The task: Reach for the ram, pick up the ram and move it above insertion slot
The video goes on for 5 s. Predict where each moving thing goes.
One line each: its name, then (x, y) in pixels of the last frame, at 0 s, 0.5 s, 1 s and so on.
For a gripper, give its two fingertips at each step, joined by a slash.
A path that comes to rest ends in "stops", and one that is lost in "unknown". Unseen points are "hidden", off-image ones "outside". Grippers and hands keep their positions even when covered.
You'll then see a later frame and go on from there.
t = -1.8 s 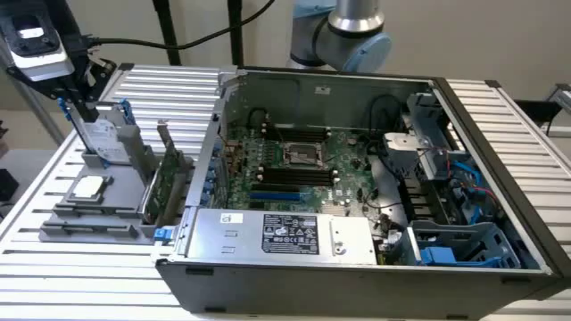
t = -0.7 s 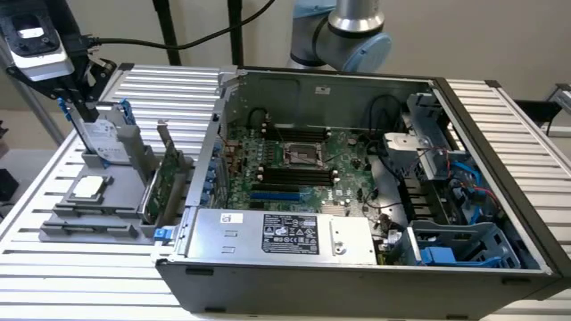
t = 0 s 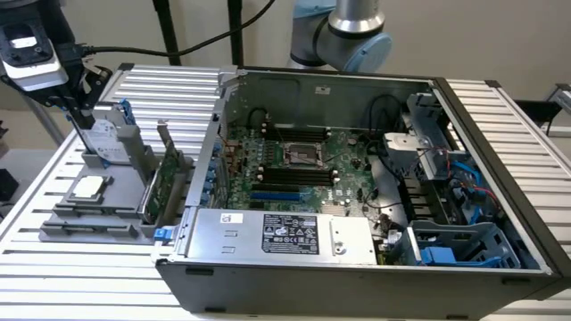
gripper: (95, 125)/(94, 125) (88, 137)/(87, 137) (79, 146)/(78, 146) (70, 154)/(70, 154) (67, 158)/(67, 158) stops

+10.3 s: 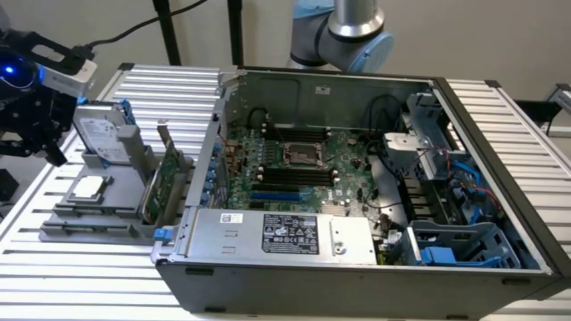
gripper: (64, 164)/(64, 164) (64, 165)/(64, 165) (64, 165)/(64, 166) (64, 166)/(64, 167) (64, 167)/(64, 167) (64, 167)/(64, 168) (67, 164)/(62, 172) (69, 163)/(60, 177) (71, 169)/(62, 184) (72, 177)/(63, 192) (73, 183)/(64, 199)

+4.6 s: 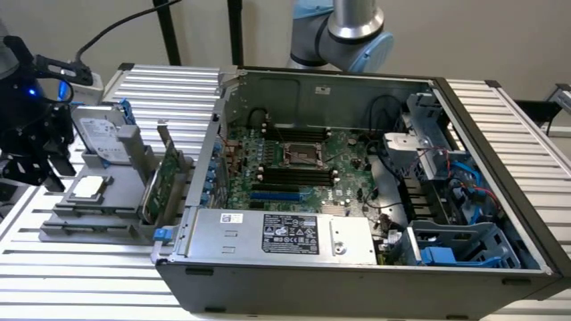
gripper: (72, 178)/(63, 193) (73, 185)/(64, 200) (75, 191)/(66, 206) (76, 196)/(68, 212) (78, 201)/(70, 217) (80, 206)/(72, 221) (82, 210)/(74, 225) (85, 213)/(77, 229) (87, 217)/(79, 232) (89, 220)/(82, 235) (92, 223)/(84, 239)

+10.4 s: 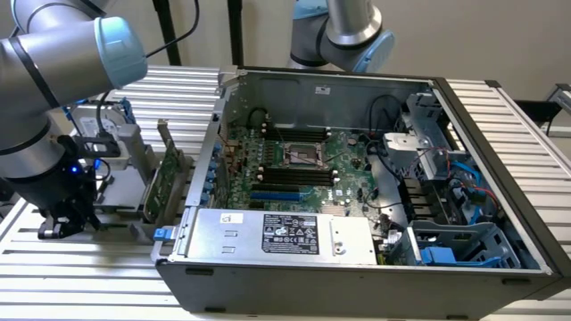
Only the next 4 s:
green RAM stick: (88, 226) (88, 226) (88, 226) (88, 225) (86, 224) (83, 219) (79, 213) (75, 206) (70, 200)
gripper: (93, 234)/(92, 236) (93, 234)/(93, 236) (93, 234)/(93, 236) (93, 234)/(93, 236) (92, 232)/(91, 234) (89, 227)/(89, 230) (85, 220)/(84, 223) (81, 212)/(80, 214) (78, 202)/(78, 204)

